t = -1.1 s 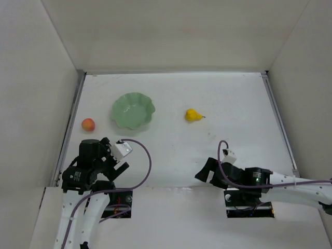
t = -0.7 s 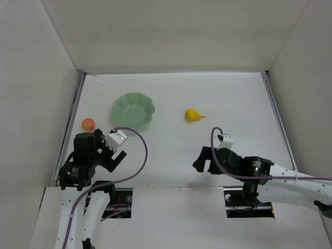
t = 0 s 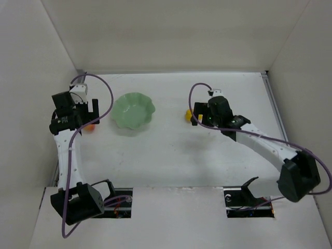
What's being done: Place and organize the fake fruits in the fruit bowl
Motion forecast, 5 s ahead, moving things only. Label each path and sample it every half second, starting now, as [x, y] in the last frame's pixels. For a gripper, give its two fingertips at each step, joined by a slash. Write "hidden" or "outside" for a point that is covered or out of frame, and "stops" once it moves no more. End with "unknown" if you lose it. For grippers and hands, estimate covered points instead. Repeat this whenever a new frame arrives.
yellow pear: [193, 115] [193, 115] [193, 115] [190, 114] [132, 96] [136, 120] [133, 116] stops
orange-red peach: [88, 125] [88, 125] [88, 125] [88, 125] [88, 125] [88, 125] [88, 124] [90, 119] [138, 100] [147, 105] [145, 108]
robot's left gripper: [75, 116]/[97, 116] [74, 117]/[95, 115] [72, 120]/[93, 118] [73, 121]/[93, 118] [70, 124]/[90, 121] [78, 118]/[96, 116] [84, 124]/[97, 124] [84, 117]/[96, 118] [138, 86]/[148, 92] [145, 98]/[153, 104] [133, 88]/[147, 97]
robot's right gripper: [192, 119]/[208, 119] [186, 111]/[202, 113] [185, 116]/[200, 114] [186, 113]/[196, 112] [124, 95]/[134, 92] [126, 110]/[140, 106] [132, 84]/[146, 79] [147, 82]/[162, 79] [182, 79]/[198, 80] [215, 76]/[232, 79] [214, 77]/[232, 80]

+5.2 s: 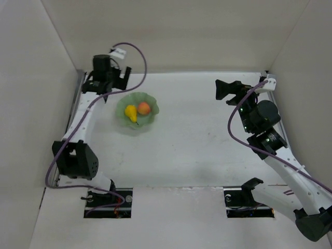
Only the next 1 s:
robot's left gripper: [104, 75]/[123, 81] [62, 119]/[83, 113] [57, 116]/[77, 108]
robot's right gripper: [218, 79]/[236, 82] [236, 90]/[253, 97] [237, 90]/[253, 97]

